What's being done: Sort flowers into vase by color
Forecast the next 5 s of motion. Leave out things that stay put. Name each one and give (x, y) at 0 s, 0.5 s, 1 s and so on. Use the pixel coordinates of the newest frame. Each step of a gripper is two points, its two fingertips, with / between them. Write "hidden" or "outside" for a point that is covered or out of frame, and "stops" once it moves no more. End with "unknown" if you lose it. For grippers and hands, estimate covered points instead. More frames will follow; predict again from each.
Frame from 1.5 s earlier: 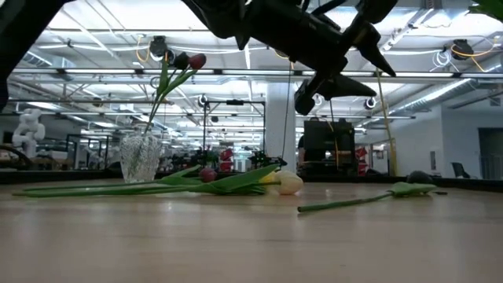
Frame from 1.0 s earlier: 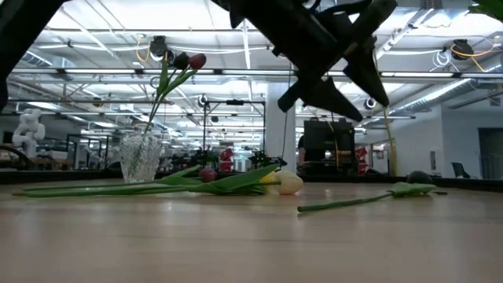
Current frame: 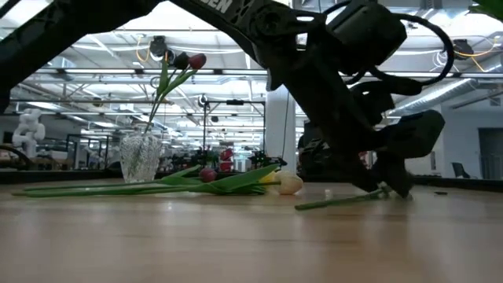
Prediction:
black tulip: (369, 195) (341, 142) (313, 89) (270, 68) (220, 35) (166, 18) (148, 42) (153, 51) (156, 60) (156, 72) (156, 84)
robot's left gripper: (374, 187)/(401, 188) (370, 193)/(372, 193) (333, 84)/(333, 84) (276, 76)/(276, 75) (227, 22)/(227, 22) outside (152, 28)/(153, 28) (160, 41)/(161, 40) (163, 45)/(163, 45) (161, 61)/(161, 61) (160, 75)/(161, 75)

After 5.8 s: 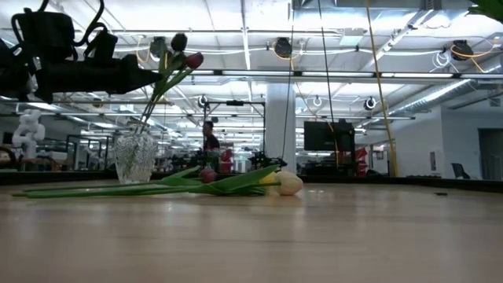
yellow tulip: (169, 187) (169, 187) (169, 187) (169, 187) (169, 187) (169, 187) (169, 187) (169, 187) (174, 177) (205, 116) (247, 6)
robot's left gripper: (159, 77)/(162, 76) (158, 70)/(161, 69) (141, 39)/(144, 37) (197, 19)/(199, 16) (222, 54)/(225, 50) (227, 95)/(231, 92) (224, 145)/(234, 139) (213, 169)/(224, 164) (200, 204)/(206, 205) (238, 105)/(238, 105) outside

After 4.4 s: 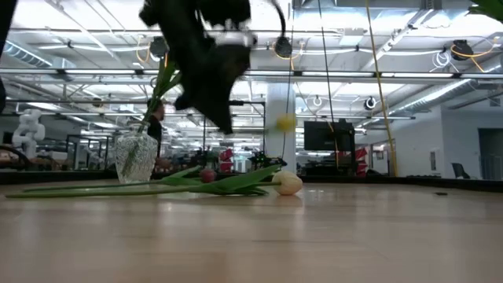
yellow tulip: (196, 138) (238, 28) (250, 5) (255, 3) (256, 3) (264, 7) (313, 7) hidden hidden hidden hidden
robot's left gripper: (229, 137)/(229, 136) outside outside outside outside outside outside outside outside outside outside

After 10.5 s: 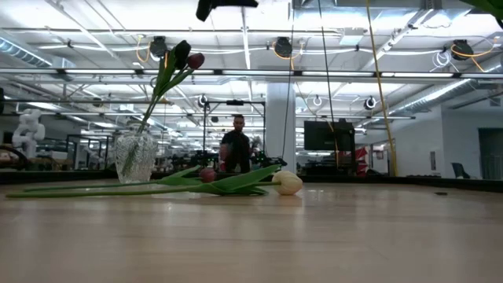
red tulip: (138, 182) (138, 182) (138, 182) (138, 182) (138, 182) (138, 182) (138, 182) (138, 182) (162, 171) (220, 96) (227, 8)
robot's left gripper: (256, 4)/outside (245, 30)/(251, 20) (206, 118)/(215, 117) (194, 159)/(203, 161) (197, 166)/(205, 167) (196, 166)/(209, 168) (185, 163)/(196, 168) (178, 184)/(189, 189) (194, 187)/(194, 187) (276, 79)/(277, 78) outside

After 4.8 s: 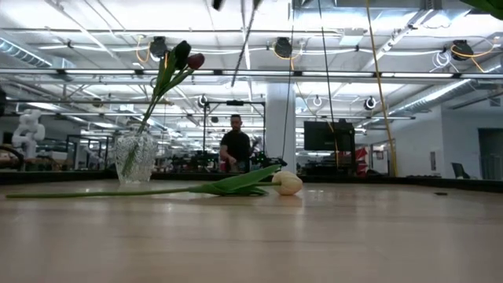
black tulip: (156, 100) (156, 100) (156, 100) (156, 100) (156, 100) (156, 100) (148, 97) stops
red tulip: (254, 12) (186, 3) (165, 33) (155, 53) (153, 59) (149, 76) (145, 94) (143, 99) (144, 97) (145, 97) (142, 93)
robot's left gripper: outside outside (177, 9)/(177, 9) (168, 23)/(169, 23) (163, 27)/(163, 27) (155, 54)/(156, 54) (150, 78)/(151, 78) (152, 80)/(154, 79) (156, 77)/(158, 77) (154, 78)/(162, 76) (148, 64)/(156, 61)

